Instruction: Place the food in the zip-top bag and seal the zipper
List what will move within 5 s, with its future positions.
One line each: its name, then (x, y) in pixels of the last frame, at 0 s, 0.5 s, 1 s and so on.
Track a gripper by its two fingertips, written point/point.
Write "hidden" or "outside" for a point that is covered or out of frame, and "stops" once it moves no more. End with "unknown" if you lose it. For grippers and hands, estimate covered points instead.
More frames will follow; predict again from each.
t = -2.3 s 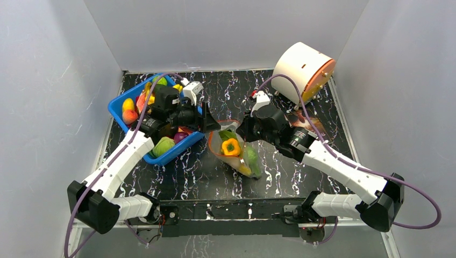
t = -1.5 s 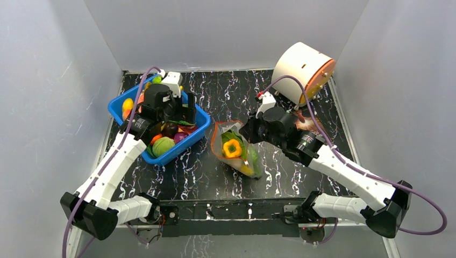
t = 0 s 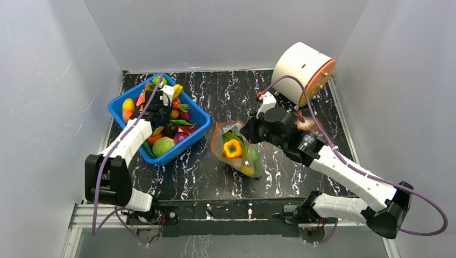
single yellow banana: (160, 128) (160, 128) (159, 128) (158, 127) (163, 123) (171, 118) (183, 109) (188, 108) (208, 116) (221, 125) (224, 129)
robot's left gripper: (158, 118)/(165, 120) (159, 118)/(167, 121) (161, 119)/(166, 121) (160, 120)/(165, 121) (164, 117)/(169, 118) (174, 114)/(179, 115) (185, 108)/(189, 109) (185, 104)/(188, 105) (194, 110)/(194, 111) (215, 120)/(216, 121) (224, 128)/(226, 129)

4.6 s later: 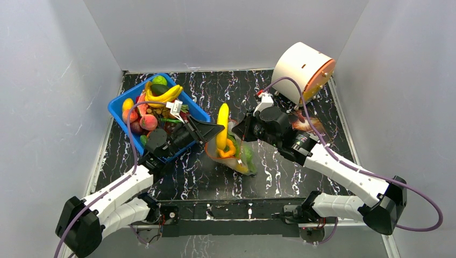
single yellow banana: (222, 126) (224, 130) (228, 153) (229, 161) (230, 160) (234, 162) stops
robot's left gripper: (223, 125)/(224, 126) (225, 129)/(226, 130) (222, 131)/(227, 133) (216, 126)/(224, 129) (191, 113)/(211, 118) (164, 107)/(186, 107) (144, 109)/(160, 107) (126, 111)/(140, 107) (124, 113)/(137, 109) stops
robot's right gripper: (233, 129)/(233, 129) (233, 129)/(233, 129) (234, 128)/(234, 128) (234, 128)/(234, 128) (237, 127)/(237, 127) (241, 129)/(241, 129) stops

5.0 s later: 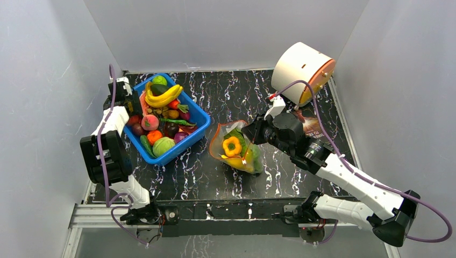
orange-pink peach: (132, 119) (132, 120) (131, 117) (133, 110) (149, 106) (166, 107) (187, 111) (206, 126) (222, 139) (223, 153) (224, 156)
robot's left gripper: (124, 114)/(136, 112) (127, 115)/(135, 114) (125, 111)/(131, 110) (127, 105)/(134, 103) (145, 99)/(150, 98) (161, 100)/(165, 100) (187, 105)/(190, 105) (207, 124)/(210, 124) (222, 132)/(225, 133) (220, 131)/(227, 135) (219, 146)/(220, 156)
robot's right gripper: (242, 129)/(242, 129) (243, 128)/(243, 128) (243, 128)/(243, 128) (243, 128)/(243, 128) (242, 128)/(242, 128) (235, 129)/(235, 129) (232, 129)/(232, 129) (232, 128)/(232, 128) (232, 129)/(232, 129) (234, 130)/(234, 130) (237, 131)/(237, 131)

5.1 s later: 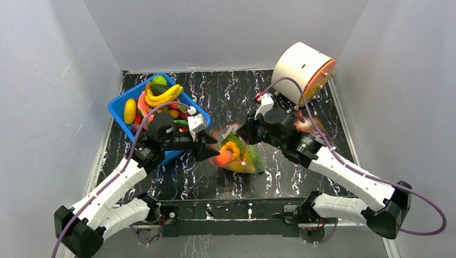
orange-pink peach: (224, 157) (223, 157) (223, 156) (224, 154) (224, 150) (225, 146) (225, 146) (226, 147) (226, 147) (224, 149) (221, 151)
robot's left gripper: (219, 143)/(221, 152) (221, 158)/(220, 167) (227, 164)/(226, 169) (229, 164)/(229, 164) (231, 159)/(231, 159) (234, 151)/(234, 151) (235, 149)/(235, 149) (236, 148)/(236, 148) (238, 140)/(238, 150) (250, 153)/(248, 160) (250, 153)/(249, 158)
robot's right gripper: (237, 131)/(237, 131) (237, 131)/(237, 131) (237, 131)/(237, 131) (238, 130)/(243, 128) (249, 152)/(254, 143) (250, 160)/(255, 148) (251, 150)/(251, 150) (253, 147)/(253, 146) (251, 154)/(251, 154) (248, 157)/(248, 157) (248, 157)/(248, 157)

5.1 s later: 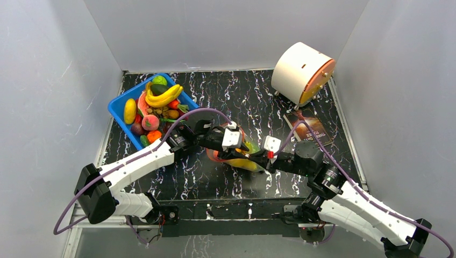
robot's left gripper: (250, 153)/(249, 158) (250, 155)/(249, 157) (250, 156)/(249, 157) (246, 153)/(246, 154) (245, 154)/(244, 154) (245, 154)/(244, 154) (245, 155)/(245, 155) (244, 155)/(244, 155) (245, 151)/(245, 151) (244, 148)/(244, 149) (240, 149)/(240, 150)
robot's right gripper: (248, 157)/(248, 157) (248, 157)/(248, 157) (248, 156)/(248, 156) (252, 153)/(252, 153) (249, 160)/(250, 155) (245, 158)/(246, 154) (245, 154)/(246, 150) (244, 154)/(244, 154) (248, 149)/(248, 149) (254, 146)/(254, 146) (259, 141)/(259, 141)

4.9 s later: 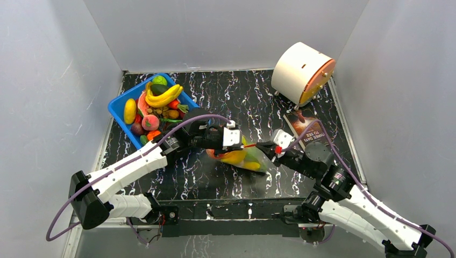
clear zip-top bag with orange zipper: (238, 151) (235, 153) (235, 153) (235, 153) (235, 154) (234, 155) (233, 158) (234, 158) (234, 159) (235, 162) (236, 167)
single yellow banana: (235, 155) (234, 156) (234, 156) (234, 156) (235, 157) (236, 159) (238, 161) (240, 161) (240, 162) (240, 165) (240, 170)
orange-pink peach: (215, 150) (213, 151) (213, 151) (213, 151) (213, 152) (213, 154) (214, 161) (218, 165) stops
robot's left gripper: (243, 147)/(243, 148) (240, 149)/(240, 150) (241, 151)/(241, 152) (241, 151)/(241, 152) (241, 149)/(241, 150) (240, 145)/(240, 146) (239, 142)/(239, 143) (231, 134)/(234, 145) (225, 134)/(228, 146) (235, 146)/(235, 146) (236, 153)/(236, 153)
robot's right gripper: (256, 144)/(256, 144) (248, 154)/(250, 148) (243, 156)/(244, 150) (242, 151)/(242, 151) (246, 148)/(246, 148) (253, 143)/(253, 143) (257, 139)/(257, 139) (258, 139)/(258, 139) (257, 141)/(257, 141) (259, 138)/(259, 138) (255, 149)/(258, 142)

